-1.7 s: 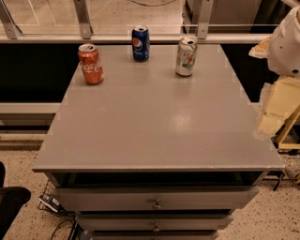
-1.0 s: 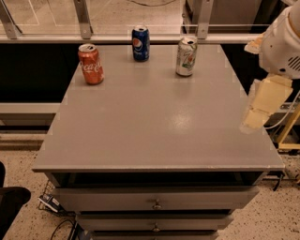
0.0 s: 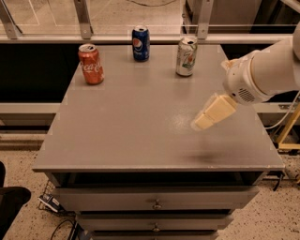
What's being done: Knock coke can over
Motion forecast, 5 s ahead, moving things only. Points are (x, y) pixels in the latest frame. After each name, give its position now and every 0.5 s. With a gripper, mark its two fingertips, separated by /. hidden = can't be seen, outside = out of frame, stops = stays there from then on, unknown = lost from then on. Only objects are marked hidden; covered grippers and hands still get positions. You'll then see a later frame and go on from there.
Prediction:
robot gripper: (195, 127)/(223, 64) (181, 108)/(219, 53) (169, 92)/(213, 42) (165, 90)/(209, 42) (151, 90)/(194, 44) (134, 90)/(174, 48) (118, 87)/(157, 49) (104, 83)/(143, 48) (94, 81)/(133, 49) (86, 79)/(124, 48) (81, 77)/(117, 46)

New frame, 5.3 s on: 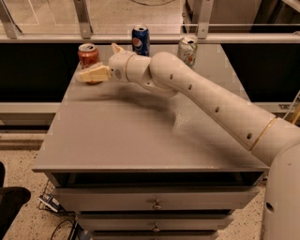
red Coca-Cola can: (91, 64) (91, 64) (90, 64) (89, 64) (87, 64) (88, 64) (89, 62) (88, 63) (97, 66) (105, 70) (108, 76)
robot gripper: (77, 76)/(114, 45) (76, 69)/(104, 46) (77, 62)/(93, 48) (76, 62)/(92, 48) (75, 62)/(90, 49) (75, 63)/(89, 48) (75, 63)/(88, 47) (74, 68)/(83, 52) (83, 73)/(90, 56) (92, 78)/(98, 61) (97, 85)/(101, 67)

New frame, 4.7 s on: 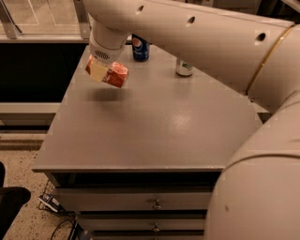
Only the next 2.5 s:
red Coca-Cola can: (107, 72) (108, 78) (108, 82) stops
robot gripper: (95, 80)/(100, 63) (98, 88)/(101, 70) (98, 92)/(102, 74) (98, 95)/(101, 77) stops

